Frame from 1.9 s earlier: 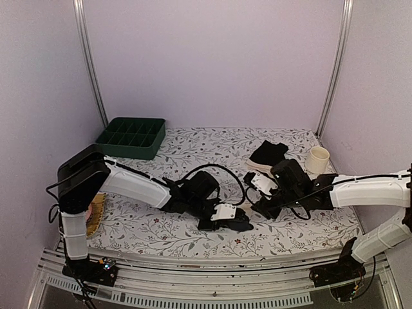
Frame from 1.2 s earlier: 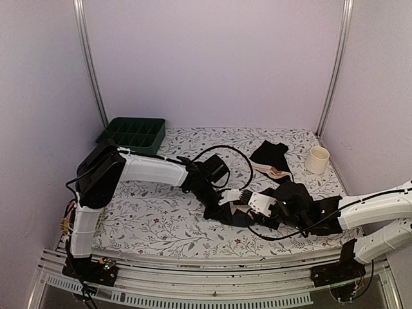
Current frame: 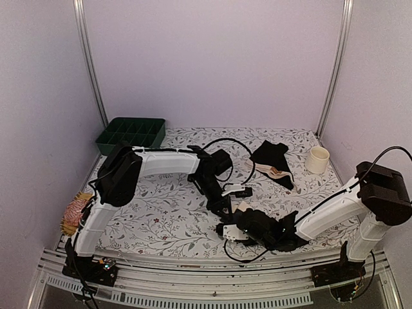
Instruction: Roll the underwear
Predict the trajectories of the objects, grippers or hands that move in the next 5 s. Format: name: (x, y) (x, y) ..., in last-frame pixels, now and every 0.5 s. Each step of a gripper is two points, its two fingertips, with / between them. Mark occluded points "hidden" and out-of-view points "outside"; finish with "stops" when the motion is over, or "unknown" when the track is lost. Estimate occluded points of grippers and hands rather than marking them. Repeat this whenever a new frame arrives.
dark navy underwear with cream waistband: (239, 217) (236, 215) (235, 214) (235, 215) (235, 215) (234, 214) (234, 214) (232, 213) (223, 210) (173, 150) (133, 120)
robot's left gripper: (229, 220)/(229, 221) (222, 213)/(222, 221) (212, 199)/(213, 213) (225, 199)/(225, 209) (230, 208)/(227, 217) (231, 213)/(226, 222) (229, 215)/(224, 224) (228, 216)/(226, 219) (219, 216)/(218, 219) (171, 142)/(173, 144) (120, 108)/(123, 109)
robot's right gripper: (241, 225)/(241, 216) (239, 221)/(239, 218) (236, 219)/(236, 216) (234, 223)/(234, 220) (234, 221)/(234, 218) (234, 219)/(234, 217) (234, 219)/(234, 217) (235, 219)/(236, 215) (245, 207)/(256, 182) (250, 200)/(268, 180) (249, 201)/(268, 183)

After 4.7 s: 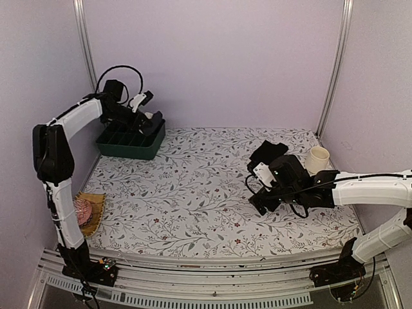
dark navy underwear with cream waistband: (151, 123) (125, 119) (115, 130) (116, 137) (115, 152) (108, 140) (105, 140) (105, 143) (105, 145) stops
green divided organizer bin: (131, 138) (131, 138) (131, 138) (133, 138) (132, 150) (132, 151) (132, 151) (132, 151) (130, 151) (127, 153) (126, 154)
robot's left gripper: (149, 123)/(151, 125) (119, 115)/(122, 117) (116, 126)/(119, 128) (116, 139)/(119, 140) (114, 153)/(117, 154) (106, 131)/(109, 131) (101, 137)/(104, 137) (105, 141)/(108, 141) (107, 149)/(111, 148) (104, 147)/(111, 147) (101, 145)/(110, 145)
robot's right gripper: (250, 200)/(269, 181) (248, 203)/(267, 185) (246, 211)/(265, 193) (246, 212)/(264, 193) (245, 213)/(262, 194) (244, 216)/(261, 196) (242, 216)/(260, 196) (242, 217)/(259, 197) (242, 218)/(259, 198) (240, 219)/(257, 199) (240, 220)/(256, 200)

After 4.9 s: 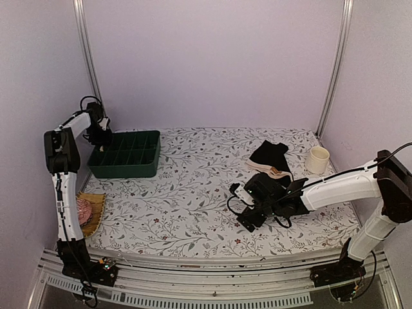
black underwear with peach waistband: (270, 162) (270, 162) (270, 162) (270, 162) (270, 162) (270, 162) (270, 162) (269, 162) (260, 168) (243, 188) (241, 192)
green divided organizer bin: (126, 154) (126, 154) (126, 154) (126, 154) (126, 154) (125, 154) (116, 154) stops
robot's left gripper: (101, 145)/(110, 145) (100, 144)/(109, 145) (98, 139)/(108, 140) (97, 132)/(111, 134) (146, 127)/(162, 140) (175, 166)/(188, 180) (155, 161)/(171, 170) (161, 165)/(177, 173) (173, 171)/(187, 177) (182, 168)/(193, 173) (201, 162)/(208, 166)
robot's right gripper: (240, 220)/(256, 200) (239, 221)/(255, 200) (239, 221)/(255, 201) (242, 211)/(261, 191) (266, 167)/(290, 161) (281, 172)/(303, 172) (275, 189)/(297, 188) (284, 184)/(289, 184) (256, 177)/(257, 177) (223, 223)/(232, 214) (243, 184)/(268, 175)

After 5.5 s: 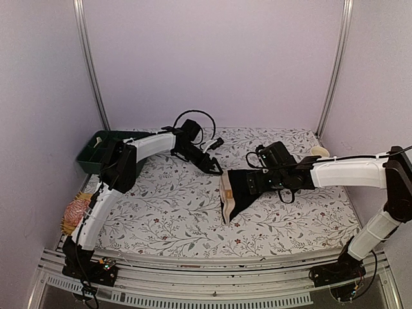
black underwear with peach waistband: (241, 192) (241, 192) (242, 192) (239, 192) (231, 192) (228, 194) (228, 195) (227, 196) (227, 196) (225, 197) (218, 204)
robot's left gripper: (214, 168)/(222, 174) (222, 171)/(227, 178) (224, 175)/(224, 175) (219, 166)/(219, 166) (211, 172)/(211, 172) (205, 201)/(205, 201) (201, 199)/(199, 221) (203, 198)/(200, 219) (205, 205)/(204, 212) (209, 190)/(209, 191) (206, 176)/(206, 177)
robot's right gripper: (248, 182)/(271, 176) (252, 176)/(274, 171) (252, 176)/(273, 171) (249, 178)/(271, 167) (237, 172)/(252, 150) (246, 172)/(253, 147) (245, 166)/(251, 142) (247, 164)/(258, 145) (246, 167)/(258, 149) (242, 178)/(251, 155) (237, 190)/(235, 159)

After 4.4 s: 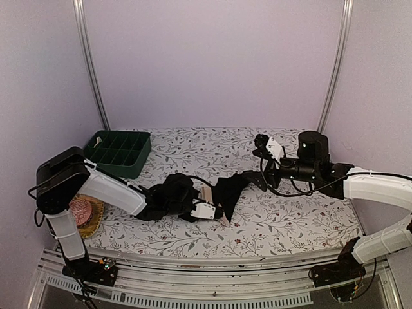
black underwear with peach waistband: (226, 196) (219, 202) (216, 209) stops
robot's left gripper: (206, 202)/(206, 202) (209, 159)/(209, 160) (190, 202)/(189, 203) (182, 220)/(181, 220) (183, 224)/(183, 224) (184, 223)/(184, 223) (184, 224)/(184, 224) (184, 226)/(184, 227) stops
robot's right gripper: (242, 175)/(252, 154) (238, 190)/(240, 160) (228, 198)/(218, 169) (224, 224)/(218, 204) (208, 205)/(207, 190) (210, 207)/(211, 199) (215, 213)/(215, 207) (213, 208)/(214, 203) (216, 212)/(216, 202) (214, 211)/(214, 201) (212, 206)/(212, 205)

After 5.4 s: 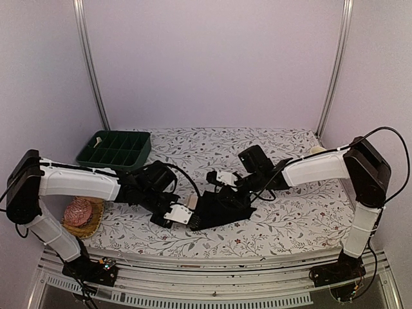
black underwear with peach waistband: (218, 209) (222, 198) (217, 211) (210, 222) stops
robot's left gripper: (184, 221)/(184, 221) (184, 202)/(184, 202) (184, 195)/(184, 195) (171, 228)/(171, 229) (173, 227)/(173, 228) stops
robot's right gripper: (216, 200)/(216, 199) (224, 181)/(224, 180) (223, 193)/(225, 184) (213, 216)/(216, 208) (204, 217)/(207, 212) (198, 214)/(202, 209) (200, 218)/(203, 215) (202, 219)/(204, 216) (202, 221)/(205, 216) (204, 222)/(207, 219) (202, 220)/(204, 216)

